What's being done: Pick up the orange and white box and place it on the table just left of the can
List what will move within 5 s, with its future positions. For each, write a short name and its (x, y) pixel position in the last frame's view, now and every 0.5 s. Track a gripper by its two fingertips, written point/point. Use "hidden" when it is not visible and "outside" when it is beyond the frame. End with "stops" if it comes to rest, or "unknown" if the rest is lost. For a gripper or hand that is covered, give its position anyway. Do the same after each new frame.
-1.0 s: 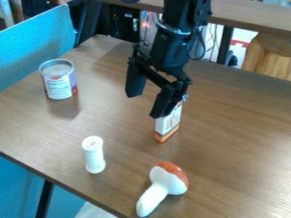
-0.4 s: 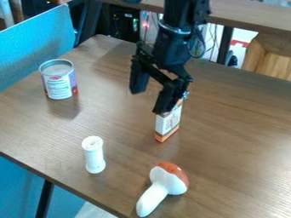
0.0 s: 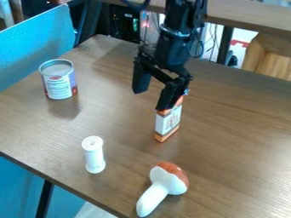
orange and white box: (168, 118) (168, 118) (168, 118) (167, 118) (144, 106) (91, 88) (38, 87) (6, 99) (15, 107) (26, 100) (27, 100)
black robot gripper: (141, 91)/(163, 108) (148, 93)/(171, 109) (151, 102)/(174, 118) (157, 112)/(172, 122) (135, 101)/(148, 109) (81, 84)/(95, 90) (28, 83)/(42, 89) (1, 94)/(12, 102) (7, 102)/(19, 110) (17, 91)/(29, 98) (22, 71)/(39, 83)

